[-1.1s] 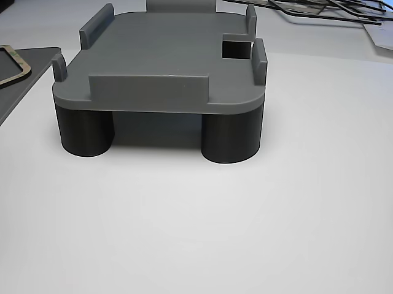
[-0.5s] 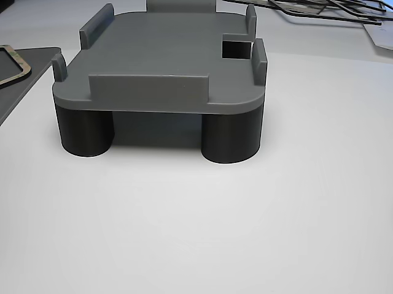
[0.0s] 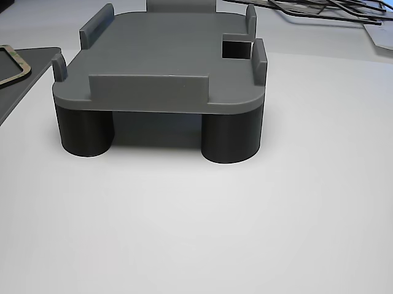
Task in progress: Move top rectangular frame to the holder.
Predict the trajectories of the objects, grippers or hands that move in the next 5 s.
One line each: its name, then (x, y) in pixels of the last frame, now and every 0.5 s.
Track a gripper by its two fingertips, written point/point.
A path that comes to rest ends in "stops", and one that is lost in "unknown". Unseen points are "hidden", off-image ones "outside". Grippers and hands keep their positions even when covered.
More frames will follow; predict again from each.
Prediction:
black robot gripper: outside outside outside outside (0, 29)/(7, 26) (0, 36)/(7, 33) (0, 47)/(6, 43) (0, 54)/(6, 50) (0, 55)/(7, 51) (0, 55)/(7, 51) outside

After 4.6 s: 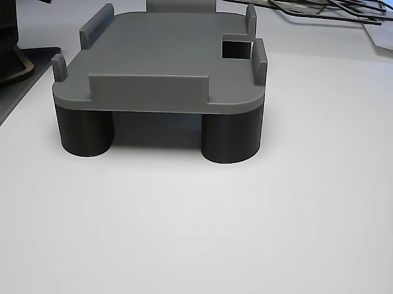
black rectangular frame with tan tape: (9, 66) hidden hidden hidden hidden hidden (173, 23) (171, 24) (170, 27) (168, 31) (168, 36)
black robot gripper: (0, 55)/(7, 51) outside outside outside outside outside (76, 43)/(92, 40) (75, 45)/(91, 42) (74, 47)/(90, 45) (72, 50)/(90, 47) outside

